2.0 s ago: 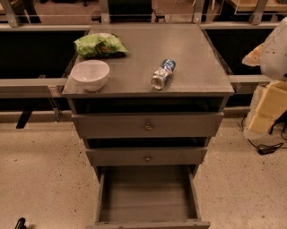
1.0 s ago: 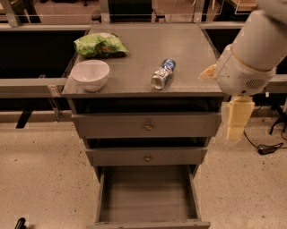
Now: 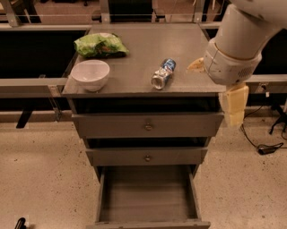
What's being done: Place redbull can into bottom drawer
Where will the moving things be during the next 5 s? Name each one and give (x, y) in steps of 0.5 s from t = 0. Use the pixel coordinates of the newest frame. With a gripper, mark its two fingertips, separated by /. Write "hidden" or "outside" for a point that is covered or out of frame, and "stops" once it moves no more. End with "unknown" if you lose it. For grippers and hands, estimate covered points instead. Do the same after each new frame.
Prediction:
red bull can: (163, 74) (163, 74) (163, 74) (163, 74) (163, 74) (162, 74) (162, 74) (161, 73) (161, 72) (174, 73) (183, 76)
white robot gripper with yellow fingers: (187, 70)/(234, 128) (173, 57)/(229, 105) (170, 54)/(230, 99) (166, 49)/(225, 90) (155, 50)/(210, 85) (141, 54)/(191, 82) (139, 66)/(172, 81) (146, 73)/(163, 82) (148, 72)/(164, 81) (160, 68)/(173, 81) (169, 70)/(178, 83)

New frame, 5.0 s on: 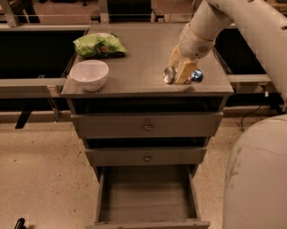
red bull can: (183, 76) (181, 87) (179, 104) (182, 118) (185, 131) (178, 161) (179, 163) (174, 173) (172, 184) (173, 199) (173, 199)
white robot gripper with yellow fingers: (169, 70)/(178, 83) (167, 79)/(172, 94) (166, 93)/(167, 110) (169, 107)/(170, 123) (173, 122)/(173, 136) (166, 151)/(166, 164) (168, 154)/(167, 166) (164, 163)/(163, 175) (163, 174)/(162, 185) (165, 189)/(163, 199) (165, 189)/(164, 200)

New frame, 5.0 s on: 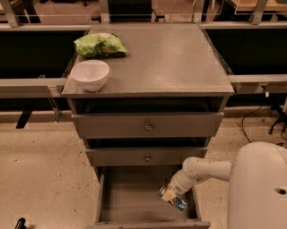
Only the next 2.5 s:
red bull can: (173, 199) (174, 201) (173, 201) (172, 200) (172, 198) (167, 202)
white robot gripper with yellow fingers: (165, 189)/(164, 200) (167, 191)/(165, 201) (166, 191)/(165, 200) (165, 190)/(164, 200) (165, 188)/(165, 198) (171, 183)/(163, 203)

